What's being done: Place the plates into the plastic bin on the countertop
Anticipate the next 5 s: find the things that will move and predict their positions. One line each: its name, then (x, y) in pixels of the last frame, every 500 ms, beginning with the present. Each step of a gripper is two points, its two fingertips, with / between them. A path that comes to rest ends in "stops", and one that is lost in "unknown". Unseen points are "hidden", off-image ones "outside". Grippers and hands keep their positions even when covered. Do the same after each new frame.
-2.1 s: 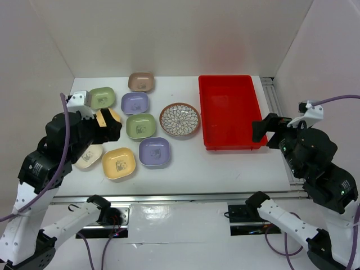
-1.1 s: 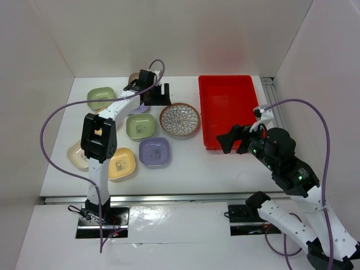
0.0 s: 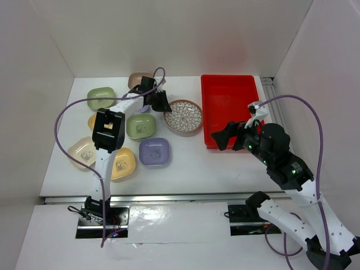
round patterned plate: (183, 116) (176, 107) (175, 102) (185, 111) (203, 108) (230, 103) stops
purple square plate: (155, 152) (155, 152) (155, 152) (155, 152) (155, 152) (155, 152) (155, 152) (155, 152) (155, 152) (157, 151) (184, 127)
robot's left gripper: (169, 111)/(171, 111) (153, 103)/(155, 103) (163, 93)/(165, 93) (169, 99)/(170, 100) (159, 93)/(174, 93) (152, 110)/(168, 110) (146, 117)/(163, 118) (130, 127)/(149, 125) (110, 129)/(131, 124) (101, 133)/(123, 128) (104, 137)/(126, 133)
robot's right gripper: (212, 133)/(230, 129) (203, 132)/(220, 128) (196, 99)/(212, 96) (196, 105)/(200, 105) (224, 104)/(225, 104) (241, 110)/(242, 111) (237, 96)/(249, 104) (221, 89)/(238, 96) (163, 139)/(178, 135) (167, 145)/(167, 145) (197, 103)/(197, 103)

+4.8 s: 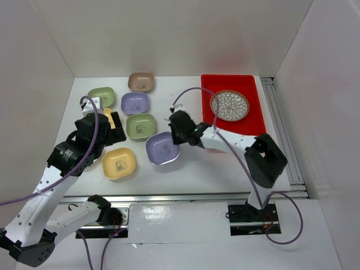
purple square plate: (163, 148) (223, 88) (227, 103) (229, 104) (229, 104) (229, 104) (229, 104) (229, 104) (229, 104) hidden (229, 104)
green square plate: (141, 127) (141, 127) (141, 127) (141, 127) (141, 127) (146, 128) (195, 89) (224, 98) (232, 103) stops
robot's left gripper: (100, 133)/(122, 129) (108, 138)/(129, 135) (112, 136)/(132, 135) (108, 136)/(128, 133) (83, 143)/(102, 132) (82, 143)/(101, 132) (85, 142)/(104, 131) (94, 139)/(113, 131) (104, 136)/(122, 130) (96, 138)/(114, 130) (95, 140)/(114, 131)
robot's right gripper: (176, 138)/(176, 138) (238, 87)/(238, 87) (230, 100)/(241, 104) (188, 91)/(204, 90) (151, 124)/(164, 120) (158, 122)/(158, 122) (207, 85)/(207, 85) (242, 102)/(242, 102) (234, 95)/(250, 99) (157, 96)/(173, 93) (146, 100)/(162, 98)

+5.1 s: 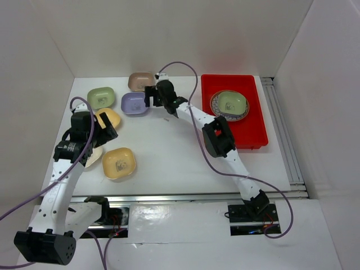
purple square plate: (135, 103) (138, 105) (146, 106) (190, 99) (232, 98) (232, 103) stops
brown square plate: (141, 82) (141, 82) (141, 82) (141, 82) (141, 82) (141, 82) (141, 82) (143, 85) (153, 90) (171, 95) (175, 100)
robot's left gripper: (96, 140)/(114, 131) (95, 139)/(114, 130) (96, 139)/(114, 131) (103, 139)/(121, 131) (119, 103)/(135, 96) (129, 80)/(144, 76) (125, 77)/(139, 74) (127, 90)/(135, 88) (136, 98)/(136, 98) (156, 94)/(156, 94) (159, 100)/(159, 100)
robot's right gripper: (145, 101)/(160, 99) (149, 106)/(151, 105) (162, 101)/(162, 101) (243, 81)/(243, 81) (248, 101)/(248, 101) (235, 100)/(252, 105) (207, 93)/(226, 94) (193, 102)/(213, 100) (190, 100)/(209, 99) (182, 91)/(198, 91) (187, 96)/(188, 96)

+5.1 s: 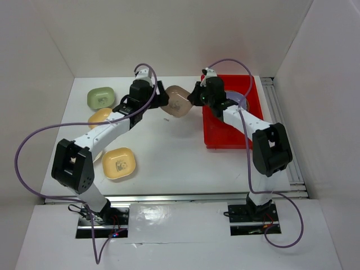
brown square plate: (177, 101) (219, 95) (232, 100) (232, 102) (232, 102) (232, 102) (232, 102) (232, 102) (232, 102) (232, 102) hidden
yellow square plate: (119, 164) (119, 164) (119, 164) (119, 164) (119, 164) (121, 163) (148, 141) (209, 92) (231, 96) (231, 100) (231, 100)
robot's left gripper: (155, 99)/(168, 97) (140, 107)/(159, 102) (123, 130)/(142, 123) (105, 141)/(124, 131) (68, 157)/(85, 139) (68, 156)/(86, 139) (76, 151)/(96, 138) (94, 140)/(114, 133) (99, 138)/(118, 131) (103, 121)/(122, 115) (93, 113)/(109, 106)
robot's right gripper: (190, 97)/(191, 97) (247, 98)/(247, 98) (243, 99)/(255, 108) (200, 96)/(218, 99) (132, 146)/(150, 138) (135, 162)/(143, 157) (158, 142)/(158, 142) (228, 95)/(228, 95) (244, 100)/(244, 100) (235, 90)/(252, 93) (192, 95)/(211, 93)

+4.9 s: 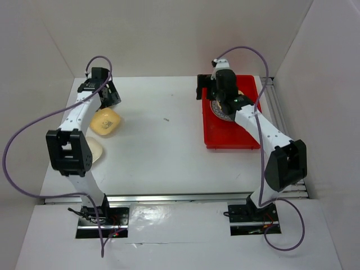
yellow square plate: (105, 121) (109, 119) (115, 117) (125, 117) (151, 119) (159, 111) (184, 106) (229, 93) (231, 99) stops
green square plate: (101, 98) (101, 96) (100, 94) (100, 92) (100, 92) (100, 92) (100, 92) (101, 92) (101, 93) (112, 95) (134, 99)
robot's left gripper: (97, 110)/(114, 103) (75, 117)/(88, 108) (88, 129)/(97, 123) (112, 120)/(112, 120) (137, 115)/(137, 115) (141, 109)/(141, 109) (116, 87)/(133, 81) (103, 96)/(117, 89) (84, 92)/(97, 83) (93, 104)/(97, 101) (116, 107)/(116, 107)
robot's right gripper: (198, 90)/(217, 89) (177, 107)/(195, 102) (173, 110)/(190, 104) (169, 107)/(187, 100) (164, 106)/(179, 98) (164, 104)/(165, 103) (205, 96)/(205, 96) (242, 88)/(242, 88) (219, 87)/(236, 88) (197, 83)/(215, 81) (173, 88)/(188, 84)

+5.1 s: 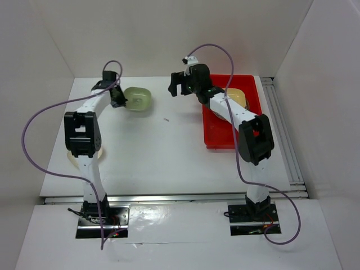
green square plate: (137, 99) (161, 93) (162, 92) (159, 88) (171, 91) (223, 87) (234, 95) (232, 98) stops
cream square plate: (85, 153) (85, 153) (85, 153) hidden (85, 153) (85, 153) (85, 153) (86, 153) (86, 152) (93, 147) (122, 134)
robot's left gripper: (124, 105)/(124, 105) (149, 93)/(149, 93) (148, 96)/(148, 96) (142, 90)/(142, 90) (138, 99)/(156, 96) (87, 115)/(104, 105) (77, 150)/(93, 136) (64, 163)/(77, 147) (76, 177)/(85, 162) (82, 168)/(84, 164) (109, 145)/(109, 145)
robot's right gripper: (168, 89)/(184, 85) (158, 88)/(174, 85) (159, 91)/(176, 88) (166, 97)/(183, 94) (177, 93)/(177, 93) (239, 87)/(239, 87) (243, 92)/(258, 95) (212, 84)/(230, 84) (194, 83)/(213, 80) (192, 77)/(213, 71) (169, 91)/(187, 83)

